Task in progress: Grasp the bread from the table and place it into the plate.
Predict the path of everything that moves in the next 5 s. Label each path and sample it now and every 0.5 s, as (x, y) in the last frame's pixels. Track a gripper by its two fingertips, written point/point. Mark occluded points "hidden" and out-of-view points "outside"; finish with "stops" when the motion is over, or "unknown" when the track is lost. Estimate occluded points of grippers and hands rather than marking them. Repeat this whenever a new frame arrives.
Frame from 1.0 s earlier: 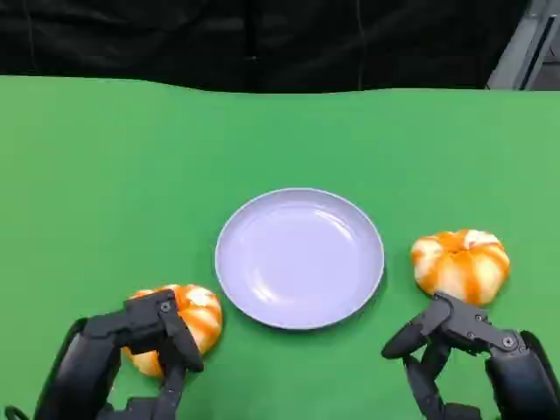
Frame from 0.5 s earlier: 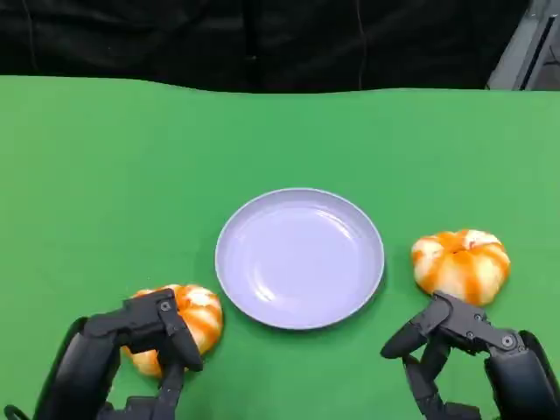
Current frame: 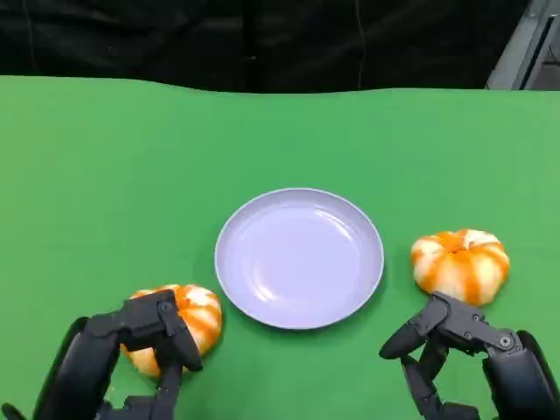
orange striped bread bun: (172, 330) (172, 330) (172, 330) (172, 330) (172, 328) (171, 326) (170, 323) (189, 306) (220, 279) (266, 262) (289, 271)
left gripper: (171, 355)/(198, 368) (190, 377)/(219, 312) (191, 382)/(216, 278) (195, 383)/(215, 265) (193, 375)/(212, 274) (189, 366)/(206, 285) (184, 356)/(200, 296) (200, 335)/(218, 283) (231, 306)/(251, 255) (268, 288)/(295, 224) (276, 296)/(312, 197)
right gripper: (405, 357)/(381, 354) (397, 364)/(372, 361) (394, 362)/(369, 360) (392, 362)/(367, 360) (391, 364)/(366, 360) (390, 365)/(364, 362) (388, 366)/(362, 363) (386, 367)/(360, 364) (384, 367)/(358, 365) (382, 370)/(357, 367) (378, 375)/(354, 372)

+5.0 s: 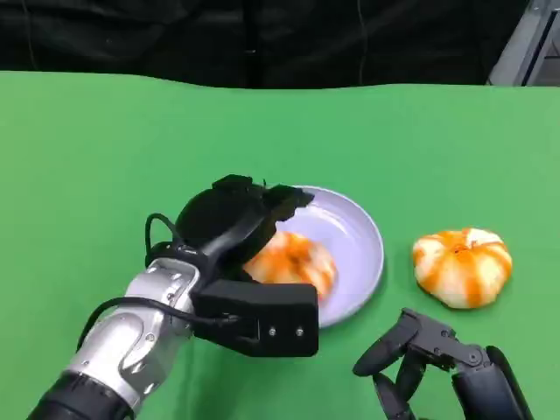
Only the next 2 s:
left gripper: (276, 296)/(312, 197) (261, 299)/(289, 204) (235, 322)/(244, 208) (197, 375)/(223, 331) (168, 381)/(200, 383)
right gripper: (378, 375)/(354, 372) (377, 374)/(354, 370) (374, 370)/(352, 367) (396, 373)/(373, 369) (406, 386)/(383, 382)

